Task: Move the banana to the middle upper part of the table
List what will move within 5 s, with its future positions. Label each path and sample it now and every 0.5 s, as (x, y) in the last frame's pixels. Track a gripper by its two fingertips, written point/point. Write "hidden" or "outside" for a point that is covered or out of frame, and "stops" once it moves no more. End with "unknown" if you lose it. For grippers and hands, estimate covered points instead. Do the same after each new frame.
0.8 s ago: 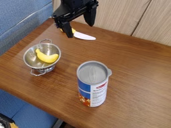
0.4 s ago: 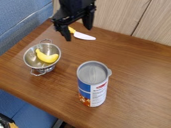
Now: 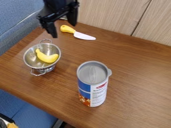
yellow toy banana: (47, 57) (47, 57) (47, 57) (47, 57) (45, 60) (46, 61) (50, 54) (59, 42) (88, 42) (116, 41) (128, 47)
black robot gripper: (55, 37)/(74, 26) (36, 45)/(53, 33) (32, 56)/(49, 44) (32, 63)/(49, 53) (36, 63)/(44, 56) (37, 63)/(44, 57) (40, 55)/(47, 49) (49, 43)/(56, 38) (78, 42)/(84, 37) (106, 40)/(113, 36) (119, 46)/(125, 42)

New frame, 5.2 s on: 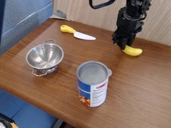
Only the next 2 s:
black robot gripper: (123, 49)/(129, 46) (118, 52)/(131, 46) (118, 49)/(134, 41) (108, 38)/(125, 30) (106, 36)/(123, 28)

